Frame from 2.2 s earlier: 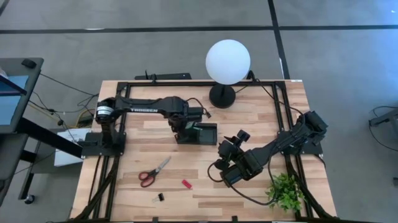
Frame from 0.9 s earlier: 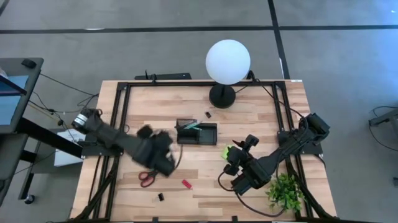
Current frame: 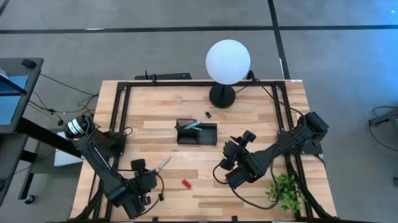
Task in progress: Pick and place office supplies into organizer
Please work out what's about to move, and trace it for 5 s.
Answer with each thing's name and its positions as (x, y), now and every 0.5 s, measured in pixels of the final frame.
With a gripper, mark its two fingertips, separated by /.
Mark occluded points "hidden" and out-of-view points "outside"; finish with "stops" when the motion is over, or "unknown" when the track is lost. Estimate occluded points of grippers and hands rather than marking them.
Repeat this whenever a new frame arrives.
robot's left gripper: (152, 176)/(153, 181) (181, 165)/(182, 169) (189, 175)/(186, 180) (164, 181)/(163, 186) (173, 172)/(170, 175) (185, 182)/(181, 185) (176, 196)/(172, 199) (193, 163)/(193, 168) (179, 136)/(182, 139) (154, 149)/(157, 153) (155, 161)/(157, 165)

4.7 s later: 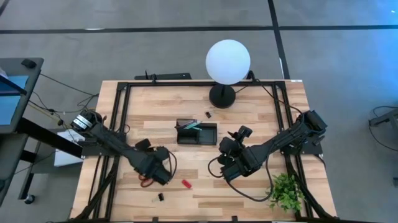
red-handled scissors: (153, 173) hidden hidden (153, 173) (153, 173) (155, 170) (159, 164) hidden hidden hidden hidden
robot's left gripper: (154, 156)/(156, 161) (154, 160)/(156, 164) (149, 135)/(151, 139) (150, 122)/(153, 126) (159, 123)/(162, 127) (159, 120)/(161, 124) (157, 122)/(159, 126) (154, 123)/(156, 127) stops
robot's right gripper: (224, 138)/(228, 132) (210, 145)/(214, 139) (177, 193)/(175, 185) (156, 193)/(153, 186) (151, 184)/(148, 177) (155, 183)/(152, 177) (164, 170)/(163, 167) (181, 174)/(180, 172) (177, 176)/(176, 171) (171, 177)/(169, 170) (170, 172)/(169, 166)

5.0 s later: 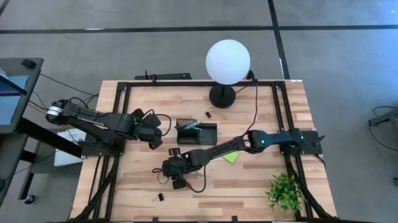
red-handled scissors: hidden (175, 164) (173, 162) (161, 119) (165, 100) stops
robot's left gripper: (154, 126)/(156, 129) (153, 127)/(156, 131) (143, 124)/(146, 127) (137, 128)/(140, 131) (139, 136)/(142, 140) (149, 137)/(152, 141) (152, 122)/(156, 124) (164, 101)/(168, 103) (165, 100)/(169, 102) (182, 110)/(183, 114) (191, 135)/(190, 139)
robot's right gripper: (170, 172)/(169, 166) (173, 171)/(173, 170) (171, 171)/(171, 170) (156, 129)/(156, 129) (149, 116)/(149, 116) (158, 129)/(158, 129) (190, 113)/(190, 113) (202, 118)/(202, 118) stops

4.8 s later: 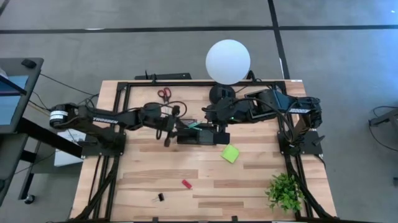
black desk organizer: (197, 133) (197, 133) (197, 133) (197, 133) (197, 133) (197, 133) (196, 130) (193, 121) stops
teal pen: (193, 125) (193, 125) (193, 125) (193, 125) (193, 125) (193, 125) (192, 123) (189, 115) stops
robot's left gripper: (191, 129)/(190, 134) (191, 136)/(191, 141) (187, 153)/(186, 158) (194, 140)/(193, 145) (197, 145)/(195, 150) (189, 121)/(191, 126) (182, 127)/(183, 131) (179, 120)/(182, 123) (182, 116)/(184, 119) (161, 107)/(164, 110) (160, 96)/(163, 97)

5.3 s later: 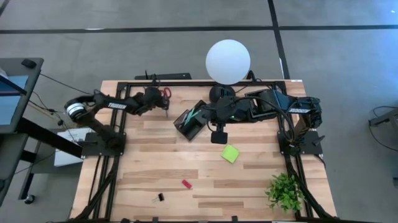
red-handled scissors: (165, 100) (165, 100) (165, 100) (165, 100) (163, 111) (165, 123) (167, 134) (169, 143) (173, 143) (183, 134) (188, 127)
robot's left gripper: (157, 97)/(161, 98) (157, 91)/(161, 91) (157, 93)/(161, 94) (158, 95)/(162, 96) (161, 106)/(164, 108) (168, 126)/(171, 129) (171, 132)/(171, 133) (173, 142)/(173, 142) (178, 136)/(178, 136) (187, 125)/(187, 125) (194, 117)/(194, 117)
robot's right gripper: (203, 117)/(203, 117) (203, 117)/(203, 117) (203, 117)/(203, 117) (203, 116)/(203, 116) (203, 116)/(203, 116) (203, 116)/(203, 116) (203, 116)/(203, 116) (203, 116)/(203, 116) (203, 115)/(203, 115) (199, 106)/(199, 106) (203, 114)/(203, 114)

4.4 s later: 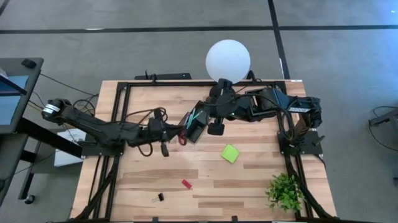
red-handled scissors: (182, 135) (187, 129) (192, 122) (195, 117) stops
robot's left gripper: (184, 128)/(184, 128) (194, 116)/(194, 116) (191, 116)/(192, 117) (188, 110)/(190, 112) (183, 116)/(183, 121) (179, 119)/(179, 123) (178, 163)/(177, 166) (175, 193)/(175, 197) (174, 201)/(174, 205) (168, 192)/(169, 200) (167, 196)/(167, 204)
robot's right gripper: (203, 105)/(203, 105) (201, 113)/(201, 113) (204, 114)/(204, 114) (203, 113)/(203, 113) (215, 124)/(215, 124) (213, 129)/(213, 129) (213, 142)/(213, 142) (211, 174)/(211, 174) (216, 170)/(216, 170) stops

